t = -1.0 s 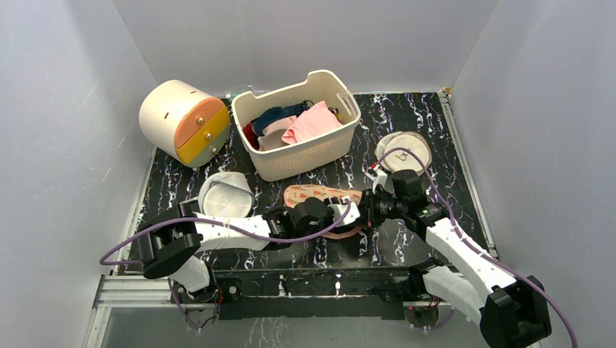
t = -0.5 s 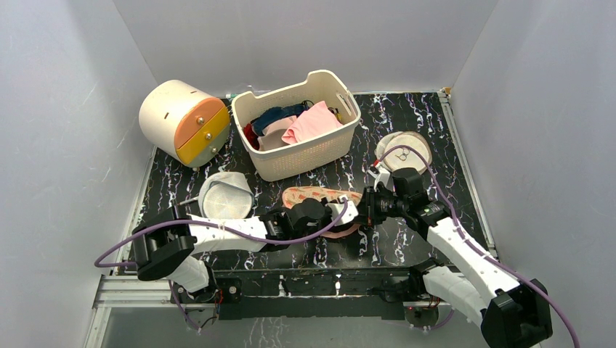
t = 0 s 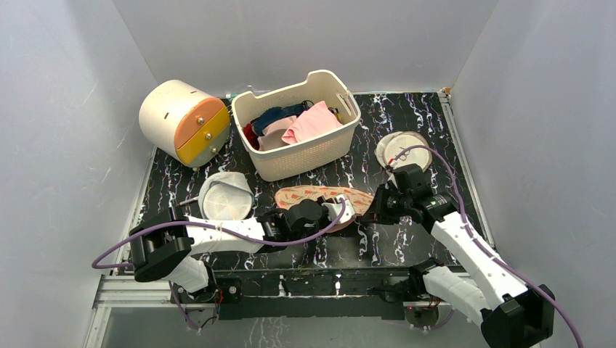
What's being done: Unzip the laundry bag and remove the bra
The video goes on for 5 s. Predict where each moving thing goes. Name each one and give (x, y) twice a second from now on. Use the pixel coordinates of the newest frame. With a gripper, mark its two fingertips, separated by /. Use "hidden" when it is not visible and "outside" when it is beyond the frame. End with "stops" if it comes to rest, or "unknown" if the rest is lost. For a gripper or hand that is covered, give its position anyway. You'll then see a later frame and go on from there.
orange patterned laundry bag: (323, 207) (321, 206) (317, 208) (315, 211) (313, 214) (313, 214) (311, 212) (309, 206) (306, 204) stops
robot's left gripper: (330, 205)/(330, 205) (329, 207)/(329, 207) (329, 211)/(333, 227) (334, 205)/(340, 235) (333, 197)/(339, 229) (349, 207)/(350, 231) (347, 217)/(347, 221) (342, 213)/(342, 214) (335, 208)/(335, 209) (331, 203)/(331, 203) (329, 201)/(329, 201)
robot's right gripper: (363, 219)/(363, 219) (370, 210)/(370, 210) (359, 207)/(359, 207) (354, 215)/(354, 215) (354, 215)/(354, 215) (354, 215)/(354, 215) (355, 216)/(355, 216) (355, 214)/(355, 214) (358, 211)/(358, 211) (361, 203)/(361, 203) (354, 201)/(354, 201)

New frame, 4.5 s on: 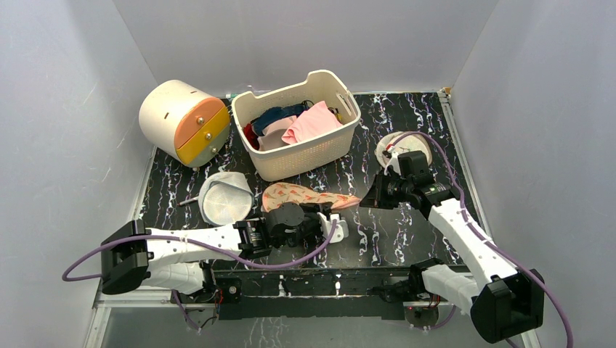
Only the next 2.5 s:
robot's right gripper: (361, 204)/(361, 204) (355, 201)/(355, 201) (349, 197)/(349, 197) (349, 199)/(349, 199) (349, 198)/(349, 198) (373, 185)/(386, 189)

